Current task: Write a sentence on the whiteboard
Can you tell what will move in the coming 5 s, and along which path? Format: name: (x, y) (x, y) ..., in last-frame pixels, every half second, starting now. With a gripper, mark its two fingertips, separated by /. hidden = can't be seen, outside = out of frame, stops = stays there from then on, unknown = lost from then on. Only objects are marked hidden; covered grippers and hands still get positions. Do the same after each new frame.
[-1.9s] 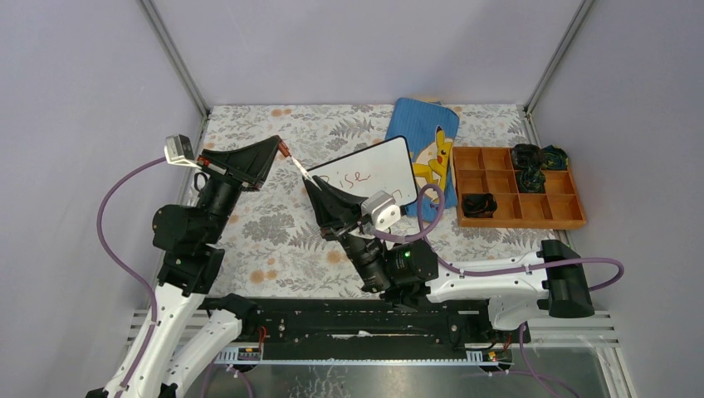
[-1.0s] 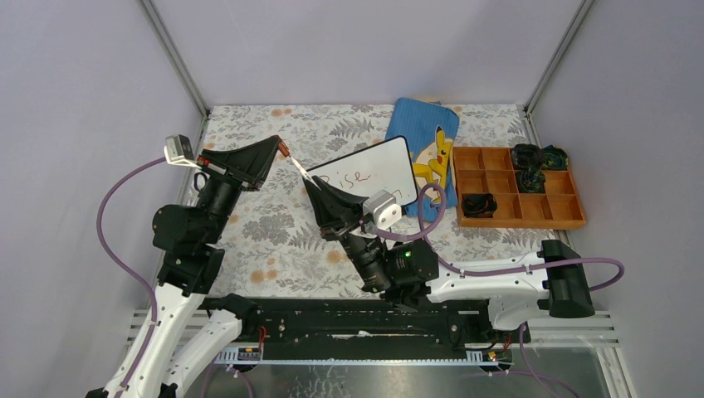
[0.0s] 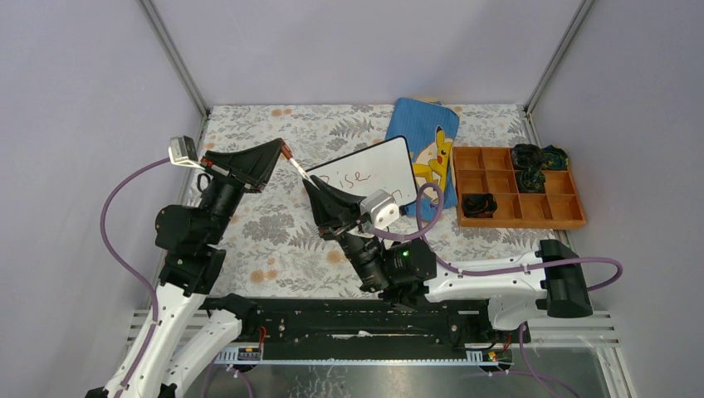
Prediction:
white marker with red cap: (304, 174) (304, 173) (304, 172) (304, 170) (305, 167) (306, 163) (308, 160) (318, 158) (327, 171) (324, 177) (325, 178)
robot's left gripper: (283, 140)/(282, 139) (285, 141)/(284, 141) (285, 139)/(285, 138) (286, 136)/(285, 136) (292, 134)/(291, 134) (299, 138)/(298, 137) (306, 148)/(305, 148) (331, 174)/(324, 173) (299, 151)/(296, 154) (314, 152)/(315, 153) (311, 152)/(311, 152)
robot's right gripper: (307, 177)/(310, 175) (306, 175)/(309, 173) (300, 168)/(304, 167) (299, 165)/(303, 163) (300, 163)/(304, 161) (302, 160)/(306, 158) (302, 155)/(306, 153) (311, 153)/(315, 151) (327, 170)/(330, 167) (323, 177)/(326, 174) (323, 178)/(326, 176)

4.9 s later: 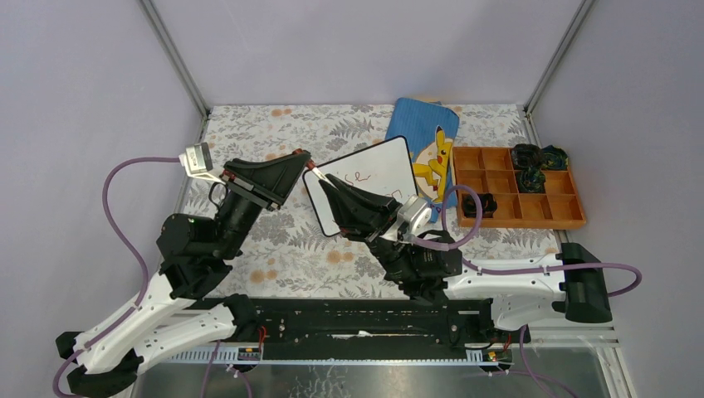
white marker with red cap: (324, 178) (326, 178) (328, 176) (328, 177) (347, 189) (344, 198) (340, 202) (334, 206) (318, 227) (308, 260) (309, 259)
robot's left gripper: (310, 152)/(311, 153) (315, 152)/(315, 152) (318, 150)/(318, 150) (319, 171)/(317, 168) (316, 183)/(320, 182) (332, 192)/(337, 191) (340, 190)/(342, 189) (337, 192)/(337, 192) (313, 215)/(313, 215) (300, 250)/(300, 250) (304, 247)/(304, 247)
robot's right gripper: (322, 178)/(326, 176) (325, 177)/(328, 175) (326, 172)/(329, 170) (325, 174)/(328, 171) (348, 190)/(351, 188) (342, 197)/(345, 194) (341, 200)/(344, 197) (335, 215)/(350, 201) (369, 233)/(392, 215) (373, 238)/(398, 223) (377, 235)/(402, 221)

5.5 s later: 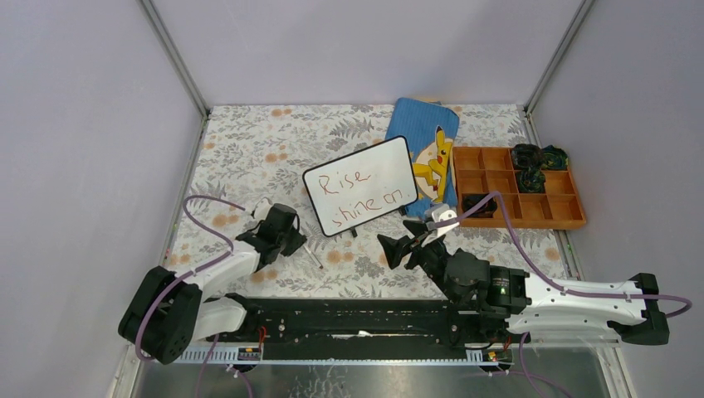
robot's left gripper: (303, 239)/(303, 239) (304, 238)/(306, 236) (303, 238)/(307, 235) (303, 238)/(307, 234) (301, 237)/(308, 230) (291, 210)/(315, 201) (270, 184)/(299, 173) (252, 165)/(280, 144) (241, 127)/(278, 118) (239, 110)/(277, 105) (241, 112)/(278, 108)
robot's right gripper: (379, 234)/(403, 221) (379, 236)/(404, 223) (380, 236)/(404, 223) (381, 235)/(406, 222) (382, 235)/(406, 223) (383, 218)/(412, 207) (414, 168)/(445, 170) (419, 144)/(456, 154) (451, 106)/(491, 115) (447, 121)/(488, 125) (444, 142)/(481, 140)

